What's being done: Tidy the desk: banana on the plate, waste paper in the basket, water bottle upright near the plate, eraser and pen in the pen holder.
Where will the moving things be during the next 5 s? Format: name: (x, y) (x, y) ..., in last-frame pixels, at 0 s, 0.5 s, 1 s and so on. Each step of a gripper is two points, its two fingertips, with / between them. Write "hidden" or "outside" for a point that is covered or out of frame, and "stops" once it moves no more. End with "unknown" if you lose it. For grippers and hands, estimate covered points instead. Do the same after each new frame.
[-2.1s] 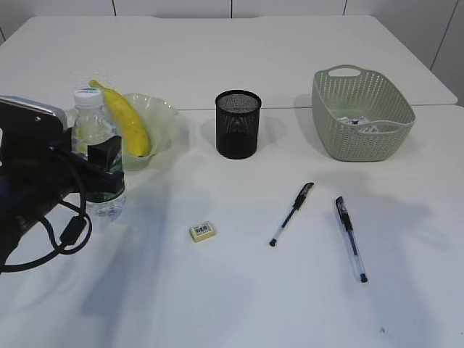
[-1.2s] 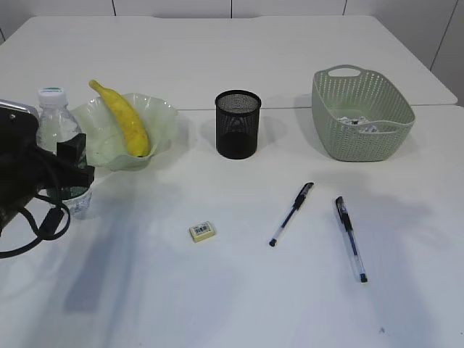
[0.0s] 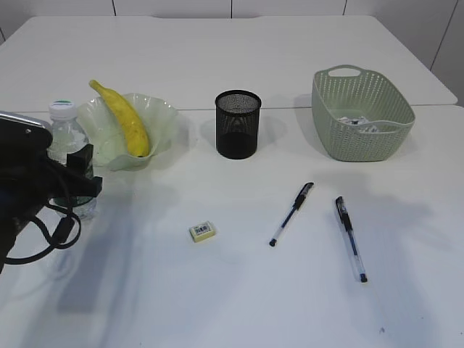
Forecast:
clear water bottle with green label: (71, 161) (81, 162) (84, 159) (88, 156) (95, 151) stops
robot's left gripper: (59, 144)/(89, 151) (70, 145)/(98, 152) (73, 141)/(102, 149) (77, 138)/(105, 146) (85, 131)/(113, 139) stops

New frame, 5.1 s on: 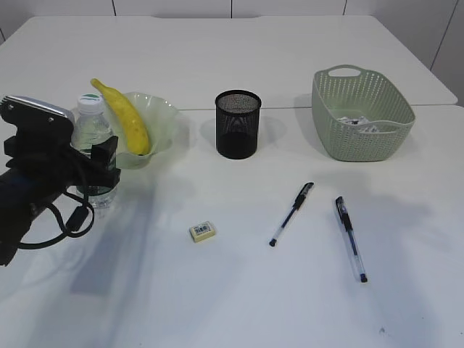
robot's left gripper: (82, 130)/(115, 140) (79, 122)/(114, 132) (78, 122)/(112, 130) (73, 111)/(109, 119) (74, 103)/(111, 112) (60, 85)/(99, 94) (43, 57)/(86, 67) (5, 18)/(51, 28) outside outside outside
robot's right gripper: outside outside outside outside outside outside outside outside outside outside (428, 52)/(444, 50)

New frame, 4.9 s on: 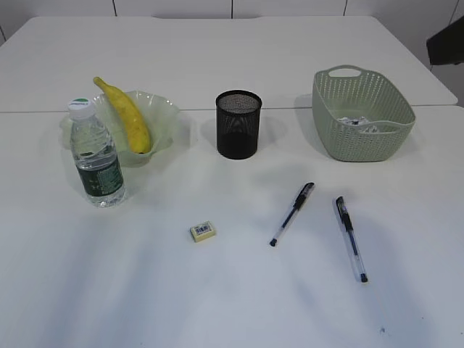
robot's right gripper: (432, 55)/(449, 53) (415, 54)/(430, 54) (350, 80)/(363, 82) (289, 101)/(302, 102) (278, 103)/(290, 99) (311, 77)/(327, 71) (268, 81)/(286, 74) (237, 105)/(254, 101) (219, 115)/(236, 112) (206, 153)/(222, 148) (197, 200)/(222, 190)

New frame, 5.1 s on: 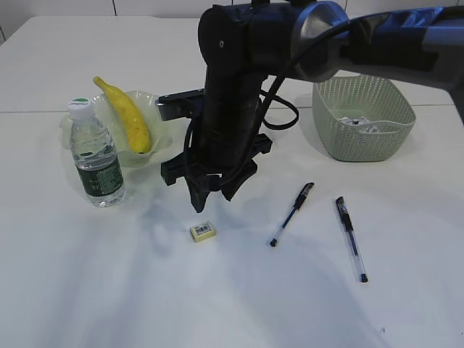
small yellow eraser: (202, 231) (202, 231) (202, 231) (202, 231) (202, 231) (203, 231) (205, 230) (209, 229) (214, 226) stops
robot's right gripper: (198, 204)/(223, 195) (170, 188)/(196, 182) (173, 204)/(199, 197) (186, 210)/(210, 201) (188, 222)/(212, 213) (187, 233)/(212, 225) (190, 232)/(213, 224) (197, 231)/(220, 221) (203, 228)/(226, 217) (199, 229)/(222, 218) (198, 229)/(221, 219)

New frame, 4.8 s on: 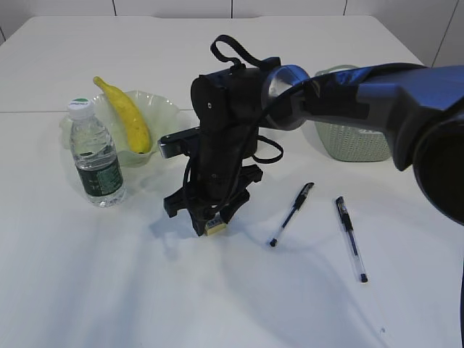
small yellow eraser: (213, 225) (213, 225) (215, 223) (216, 222) (218, 221) (218, 222) (222, 222) (228, 223) (226, 213) (201, 164) (208, 125)
robot's right gripper: (198, 229)/(221, 219) (203, 227)/(225, 217) (208, 226)/(229, 214) (206, 224)/(227, 213) (202, 220)/(224, 209) (203, 223)/(223, 212) (210, 225)/(230, 214) (215, 225)/(231, 216) (218, 219)/(233, 210) (189, 170)/(205, 164) (183, 113)/(200, 106)

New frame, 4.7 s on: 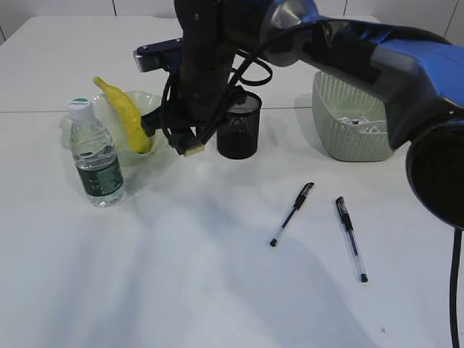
small yellow eraser: (192, 147) (218, 112) (243, 76) (249, 66) (244, 79) (242, 85) (242, 94) (242, 99) (240, 108) (237, 127) (233, 142)
robot's right gripper: (183, 151)/(200, 145) (191, 96)/(208, 89) (240, 73)/(257, 69) (246, 56)/(262, 53) (240, 82)/(255, 79) (239, 79)/(254, 76) (239, 100)/(254, 97) (238, 100)/(253, 97) (237, 100)/(254, 97) (239, 78)/(257, 74) (248, 57)/(267, 54)

